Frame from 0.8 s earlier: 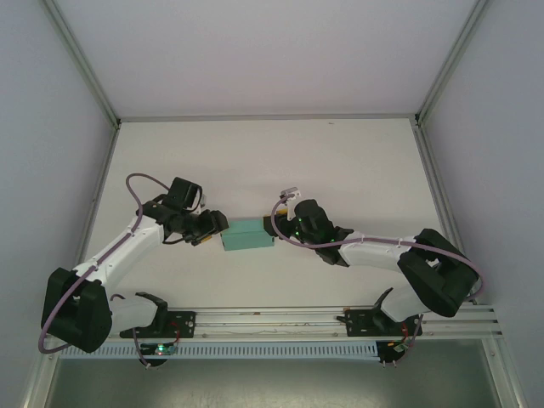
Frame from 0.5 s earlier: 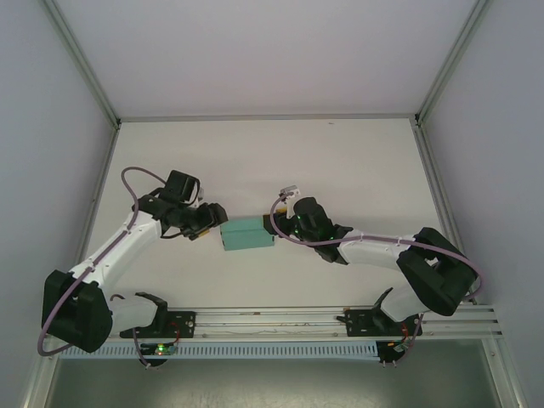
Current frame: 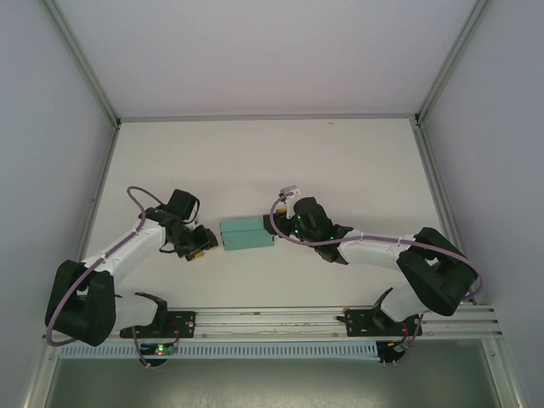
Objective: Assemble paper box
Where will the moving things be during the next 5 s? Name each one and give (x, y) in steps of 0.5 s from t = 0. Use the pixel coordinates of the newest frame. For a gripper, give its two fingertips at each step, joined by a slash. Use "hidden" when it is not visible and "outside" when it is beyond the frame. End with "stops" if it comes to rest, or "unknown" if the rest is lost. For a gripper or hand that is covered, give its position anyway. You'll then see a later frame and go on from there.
teal paper box: (247, 234) (247, 234) (248, 234) (248, 234) (248, 234) (249, 233) (249, 233) (249, 232) (245, 230) (245, 226) (246, 222)
robot's left gripper: (204, 250)/(214, 245) (204, 222)/(217, 215) (212, 228)/(222, 222) (202, 235)/(213, 230) (215, 228)/(224, 223) (217, 231)/(226, 226) (206, 207)/(230, 195) (174, 214)/(203, 203) (167, 221)/(197, 210) stops
robot's right gripper: (266, 215)/(277, 211) (266, 216)/(278, 211) (267, 215)/(278, 211) (266, 216)/(277, 211) (266, 216)/(277, 210) (267, 217)/(278, 211) (260, 213)/(282, 200) (246, 228)/(251, 200) (240, 227)/(242, 201) (244, 227)/(245, 199) (249, 236)/(250, 215)

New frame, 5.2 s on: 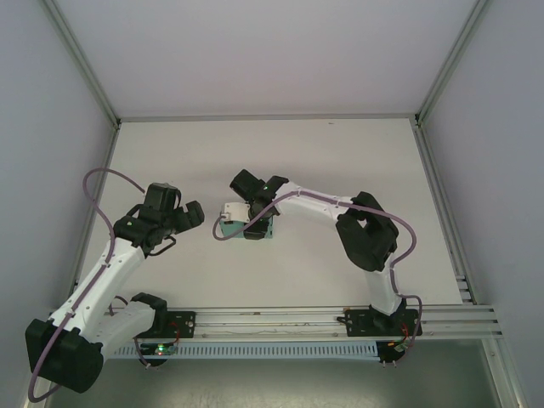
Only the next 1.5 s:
teal paper box: (246, 221) hidden hidden (274, 220)
robot's left gripper: (166, 222)/(195, 210) (163, 224)/(192, 213) (162, 229)/(191, 217) (142, 201)/(174, 191)
robot's right gripper: (250, 232)/(250, 217) (265, 204)/(267, 192) (277, 233)/(277, 204) (310, 197)/(334, 175)

